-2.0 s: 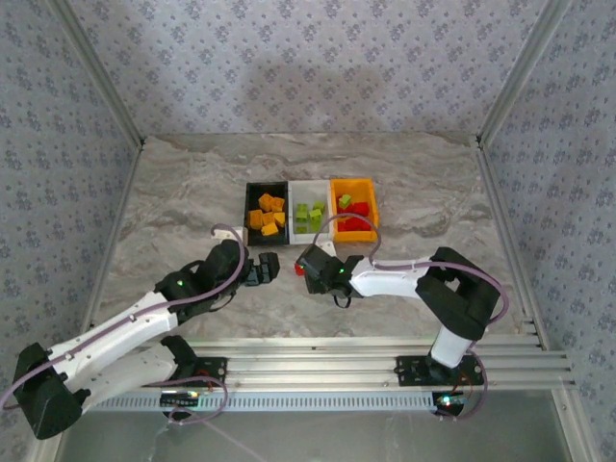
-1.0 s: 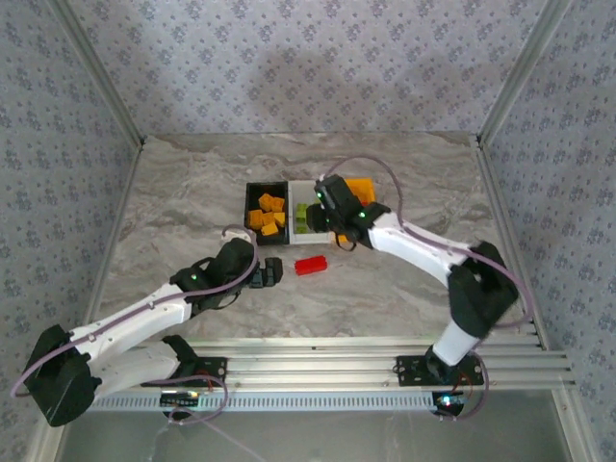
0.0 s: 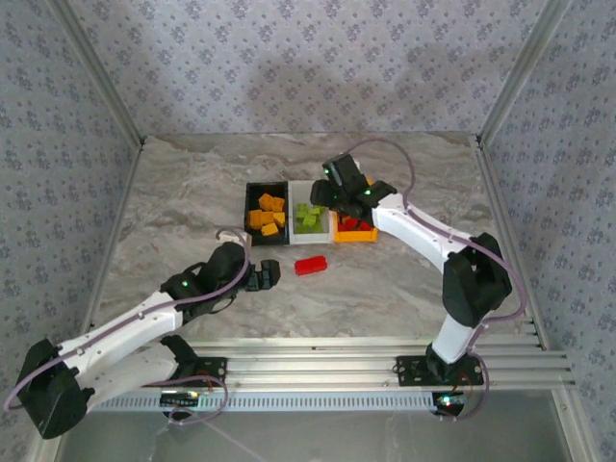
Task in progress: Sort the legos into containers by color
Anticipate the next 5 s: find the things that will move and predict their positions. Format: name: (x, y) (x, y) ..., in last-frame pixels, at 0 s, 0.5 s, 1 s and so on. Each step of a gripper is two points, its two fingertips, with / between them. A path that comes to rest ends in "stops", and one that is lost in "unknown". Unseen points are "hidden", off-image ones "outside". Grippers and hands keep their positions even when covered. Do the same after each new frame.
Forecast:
green lego brick: hidden hidden (345, 201) (345, 201) (344, 200) hidden (302, 225) hidden (302, 226) stops
red lego brick: (303, 267) (303, 267) (303, 267) (303, 267) (303, 267) (303, 267) (303, 267) (303, 267) (308, 268) (316, 269) hidden
robot's left gripper: (241, 263)/(273, 261) (240, 261)/(272, 258) (239, 263)/(271, 260) (238, 264)/(269, 260) (236, 263)/(267, 259) (236, 263)/(267, 259) (235, 266)/(267, 262) (252, 267)/(280, 265) (291, 252)/(307, 254) (314, 276)/(334, 282) (305, 263)/(327, 276)
robot's right gripper: (318, 185)/(339, 192) (342, 186)/(358, 196) (345, 186)/(359, 195) (342, 185)/(354, 195) (344, 187)/(349, 191) (341, 182)/(345, 185) (294, 199)/(314, 202) (310, 236)/(330, 236) (339, 244)/(358, 246) (349, 245)/(368, 249) (352, 245)/(372, 250)

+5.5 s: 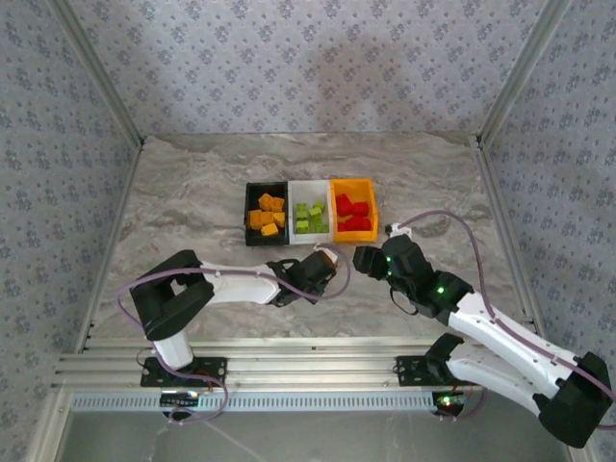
red lego brick: (328, 264) (328, 264) (328, 264) (328, 264) (328, 264) hidden hidden hidden (352, 218) stops
robot's left gripper: (314, 271)/(322, 277) (328, 240)/(337, 244) (346, 199)/(358, 202) (320, 195)/(353, 200) (252, 255)/(284, 255) (237, 263)/(269, 261) (223, 261)/(257, 257) (203, 255)/(239, 249) (144, 236)/(179, 221) (162, 224)/(195, 217) (164, 222)/(197, 215)
robot's right gripper: (358, 243)/(378, 249) (370, 246)/(389, 254) (370, 258)/(390, 266) (353, 262)/(375, 269) (317, 248)/(342, 253) (325, 256)/(339, 258) (341, 216)/(354, 219) (339, 189)/(370, 196) (383, 203)/(417, 217) (401, 211)/(435, 223) (437, 212)/(472, 226)

